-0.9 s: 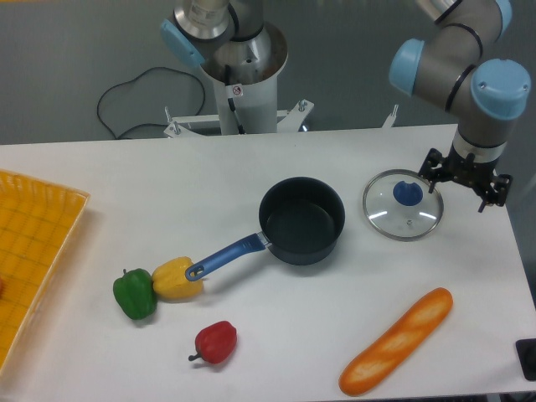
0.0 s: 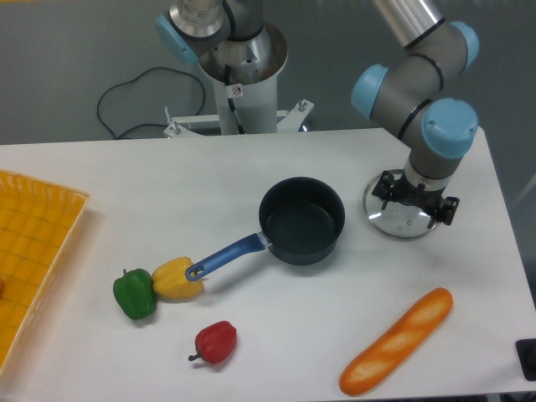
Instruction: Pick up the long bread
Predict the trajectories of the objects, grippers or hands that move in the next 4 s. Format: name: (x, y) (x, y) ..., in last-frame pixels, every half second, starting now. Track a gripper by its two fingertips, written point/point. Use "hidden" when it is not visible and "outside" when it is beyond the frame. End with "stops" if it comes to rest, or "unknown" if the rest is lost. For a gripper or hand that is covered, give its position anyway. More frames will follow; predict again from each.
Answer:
long orange bread loaf: (396, 342) (396, 342) (396, 342) (396, 342) (396, 342) (396, 342) (393, 340) (386, 332) (371, 311)
gripper: (426, 221)/(385, 203) (435, 237)/(390, 226) (446, 274)/(400, 261) (441, 308)/(397, 287) (437, 324)/(395, 300) (433, 329)/(393, 306) (421, 324)/(399, 311) (416, 314)/(401, 305) (399, 285)/(385, 276)

